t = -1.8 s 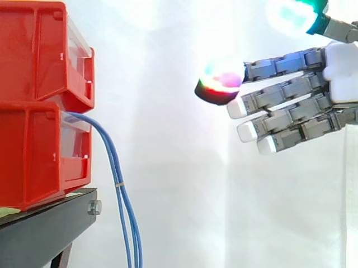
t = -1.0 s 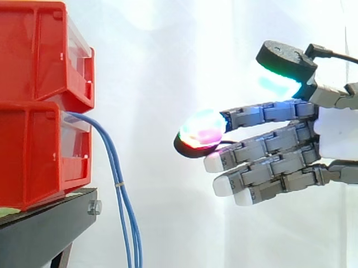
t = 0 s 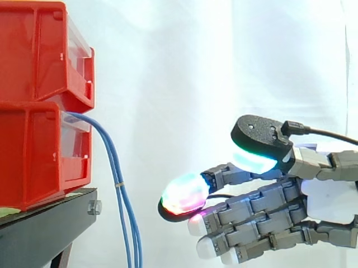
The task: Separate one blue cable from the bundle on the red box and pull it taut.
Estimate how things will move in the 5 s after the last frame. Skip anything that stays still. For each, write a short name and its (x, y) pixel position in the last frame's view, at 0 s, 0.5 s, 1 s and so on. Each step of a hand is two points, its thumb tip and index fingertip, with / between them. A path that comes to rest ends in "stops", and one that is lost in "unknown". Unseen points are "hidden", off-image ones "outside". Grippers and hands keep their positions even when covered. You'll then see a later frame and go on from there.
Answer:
blue cable: (118, 173) (118, 173) (118, 173) (118, 173) (119, 173) (126, 172) (133, 170) (145, 163) (158, 154) (146, 163) (132, 170)
blue cable with tape tag: (120, 173) (120, 173) (120, 173) (120, 173) (121, 173) (126, 171) (133, 169) (146, 161) (160, 153) (148, 162) (135, 170)
blue cable: (115, 176) (115, 176) (115, 176) (115, 176) (116, 176) (123, 175) (133, 173) (146, 166) (160, 157) (145, 166) (127, 174)
five-fingered robot hand: (234, 152)/(172, 198) (222, 180)/(165, 222) (211, 207)/(158, 246) (190, 227)/(138, 262) (166, 221)/(102, 258) (176, 172)/(89, 229) (182, 156)/(102, 214) (185, 144)/(116, 194) (185, 133)/(129, 171) (173, 148)/(125, 188) (156, 155)/(114, 201)

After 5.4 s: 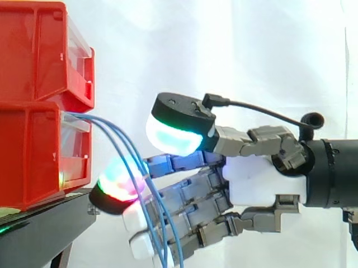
blue cable: (140, 166) (142, 162) (144, 158) (150, 156) (156, 153) (162, 148) (165, 146) (166, 146) (173, 137) (192, 123) (200, 114)
blue cable with tape tag: (144, 167) (147, 166) (149, 164) (152, 162) (156, 160) (165, 155) (168, 154) (167, 155) (174, 145) (194, 128) (201, 119)
blue cable: (131, 174) (112, 176) (93, 179) (89, 179) (86, 179) (91, 179) (93, 179) stops
five-fingered robot hand: (156, 133)/(112, 181) (161, 145)/(113, 180) (166, 156)/(115, 178) (166, 162)/(120, 173) (167, 162)/(126, 169) (170, 140)/(136, 167) (173, 138)/(142, 167) (177, 150)/(144, 169) (189, 147)/(152, 160) (217, 133)/(178, 150) (221, 119)/(185, 138)

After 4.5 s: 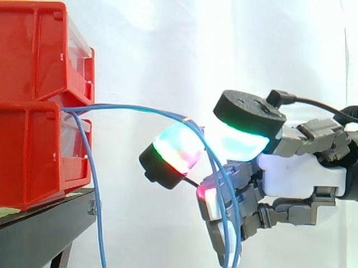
blue cable: (192, 123) (200, 114) (206, 108) (209, 103) (207, 101) (204, 108) (204, 104) (205, 95) (203, 96) (199, 97) (190, 102)
blue cable with tape tag: (194, 128) (201, 119) (204, 107) (203, 104) (185, 124) (144, 158) (125, 170) stops
five-fingered robot hand: (217, 133)/(178, 150) (221, 119)/(185, 138) (225, 120)/(189, 126) (225, 124)/(189, 120) (222, 109)/(190, 127) (228, 114)/(191, 133) (222, 100)/(191, 126) (216, 90)/(189, 114) (211, 95)/(189, 116) (205, 90)/(189, 119) (209, 103)/(192, 127)

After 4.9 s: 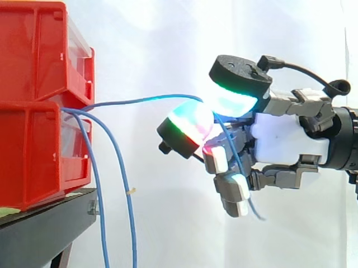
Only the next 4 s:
blue cable: (189, 97) (193, 123) (197, 149) stops
five-fingered robot hand: (209, 98)/(191, 122) (212, 123)/(196, 148) (216, 147)/(201, 174) (213, 148)/(200, 174) stops

